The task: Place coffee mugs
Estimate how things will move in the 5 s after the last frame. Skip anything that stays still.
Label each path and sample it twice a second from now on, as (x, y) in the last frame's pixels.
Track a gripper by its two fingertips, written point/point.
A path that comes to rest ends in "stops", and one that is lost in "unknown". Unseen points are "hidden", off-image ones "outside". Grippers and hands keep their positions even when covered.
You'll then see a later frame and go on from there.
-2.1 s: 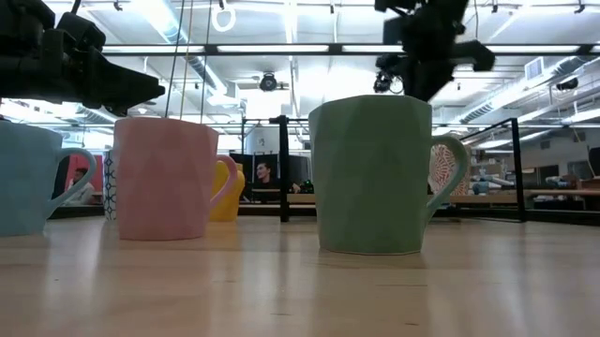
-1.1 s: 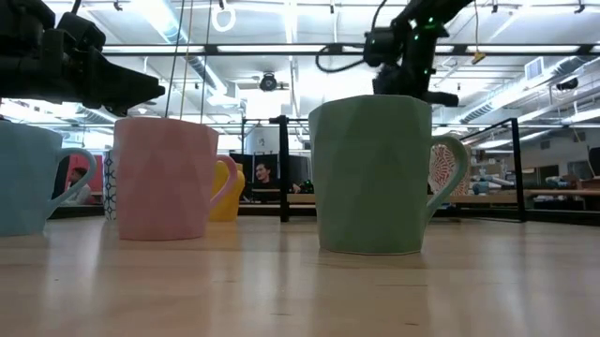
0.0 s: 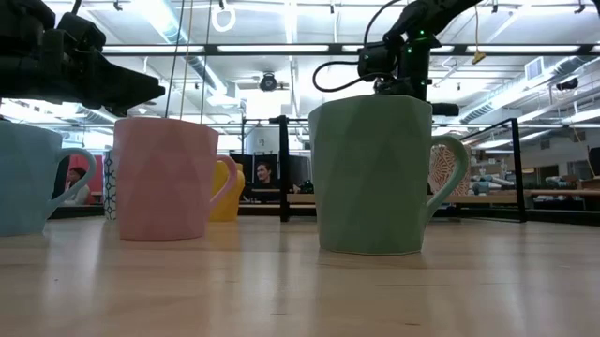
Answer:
robot's right gripper: (407, 154)/(404, 154) (409, 155)/(401, 153) (402, 152)/(393, 150) (396, 151)/(391, 149) (385, 150)/(384, 149) (394, 153)/(394, 153) (405, 155)/(404, 155) (408, 155)/(408, 155) (413, 153)/(412, 153) stops

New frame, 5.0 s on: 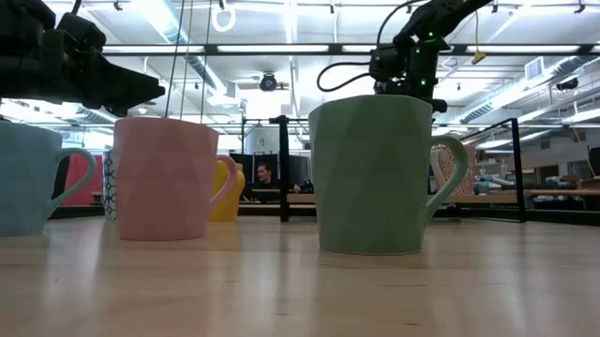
yellow mug: (217, 192) (217, 192) (217, 192) (217, 192) (217, 192) (217, 192) (217, 192) (217, 192) (213, 191) (209, 185) (233, 139)
robot's left gripper: (165, 93)/(157, 86) (165, 93)/(157, 86) (165, 93)/(157, 86) (167, 80)/(162, 72) (182, 65)/(180, 56) (219, 98)/(220, 94) (220, 148)/(221, 148) (213, 174)/(215, 176) (212, 179)/(213, 180) (207, 172)/(206, 172) (232, 118)/(231, 117)
robot's right gripper: (410, 151)/(409, 150) (409, 150)/(405, 149) (402, 148)/(397, 146) (385, 141)/(380, 138) (369, 133)/(362, 129) (359, 128)/(352, 125) stops

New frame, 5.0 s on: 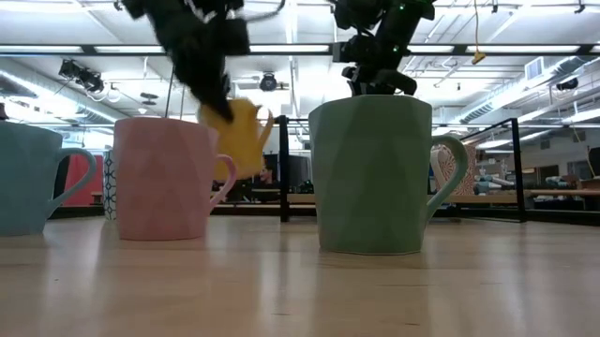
yellow mug: (233, 139) (289, 41) (304, 75) (320, 110) (327, 136) (324, 149) (324, 155) stops
robot's left gripper: (232, 118)/(231, 117) (283, 19)/(282, 17) (317, 11)/(316, 10) (331, 77)/(331, 77) (316, 133)/(316, 133) (312, 138)/(311, 139) (314, 143)/(313, 143) stops
robot's right gripper: (357, 126)/(351, 123) (369, 89)/(365, 87) (385, 74)/(385, 73) (392, 79)/(393, 77) (391, 79)/(391, 78) (388, 76)/(388, 77) (386, 74)/(386, 76) (368, 100)/(370, 104) (346, 103)/(348, 106) (339, 114)/(343, 115) (331, 144)/(338, 143)

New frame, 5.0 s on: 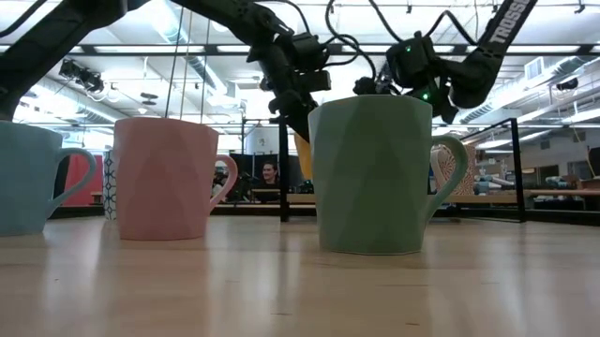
yellow mug: (324, 155) (325, 157) (326, 159) (326, 160) (329, 166) (331, 168) stops
robot's left gripper: (315, 143)/(314, 143) (315, 143)/(314, 143) (315, 142)/(314, 143) (316, 142)/(315, 142) (318, 140)/(316, 140) (310, 110)/(308, 110) (262, 64)/(261, 60) (221, 97)/(220, 94) (213, 105)/(213, 102) stops
robot's right gripper: (331, 144)/(338, 143) (331, 151)/(337, 150) (334, 151)/(336, 150) (334, 151)/(337, 151) (337, 158)/(340, 158) (339, 161)/(342, 161) (338, 162)/(342, 162) (338, 162)/(341, 162) (334, 165)/(342, 165) (338, 138)/(347, 139) (350, 122)/(359, 122)

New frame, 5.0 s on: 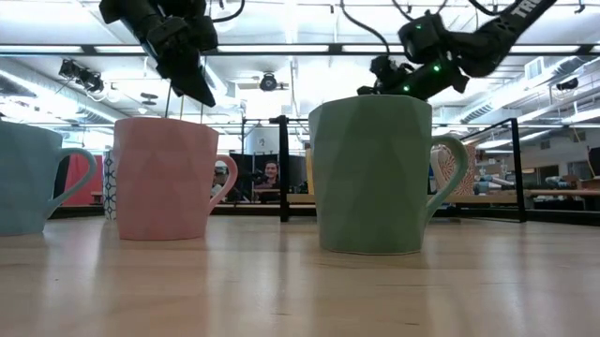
yellow mug: (329, 171) (329, 171) (323, 171) (323, 171) (323, 171) (323, 171) (317, 171) stops
robot's left gripper: (214, 105)/(213, 102) (215, 104)/(214, 101) (216, 102)/(215, 99) (216, 102)/(215, 99) (216, 102)/(215, 99) (216, 102)/(215, 99) (216, 102)/(215, 99) (216, 102)/(215, 99) (220, 98)/(219, 95) (200, 96)/(200, 85) (163, 102)/(164, 79)
robot's right gripper: (350, 122)/(359, 122) (345, 140)/(351, 137) (340, 147)/(346, 143) (336, 144)/(342, 141) (334, 132)/(342, 132) (345, 148)/(352, 147) (331, 163)/(339, 161) (329, 161)/(336, 159) (336, 119)/(341, 121) (330, 73)/(333, 79) (327, 70)/(329, 76)

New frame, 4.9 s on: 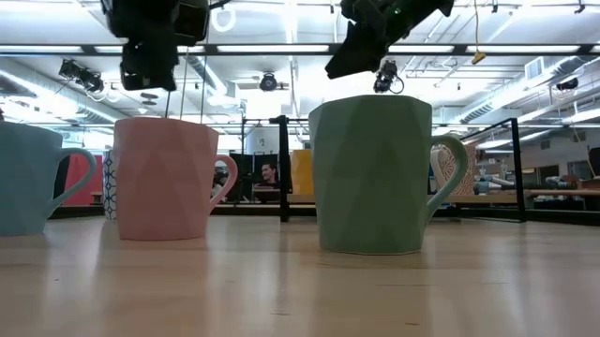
pink mug: (169, 179) (169, 179) (164, 179) (164, 178) (198, 168) (244, 115) (281, 72) (283, 74) (285, 72) stops
robot's left gripper: (169, 93)/(171, 69) (131, 140)/(136, 126) (126, 169)/(132, 160) (152, 168)/(152, 167) (204, 159)/(203, 158) (261, 88)/(261, 86) (273, 72)/(273, 71) (273, 72)/(273, 70) (275, 71)/(275, 69) stops
robot's right gripper: (327, 70)/(329, 76) (327, 70)/(329, 76) (327, 70)/(329, 76) (327, 70)/(329, 76) (327, 69)/(329, 76) (330, 69)/(330, 77) (328, 32)/(322, 47) (320, 26)/(316, 38) (317, 26)/(314, 36) (312, 36)/(310, 45) (310, 36)/(309, 43)

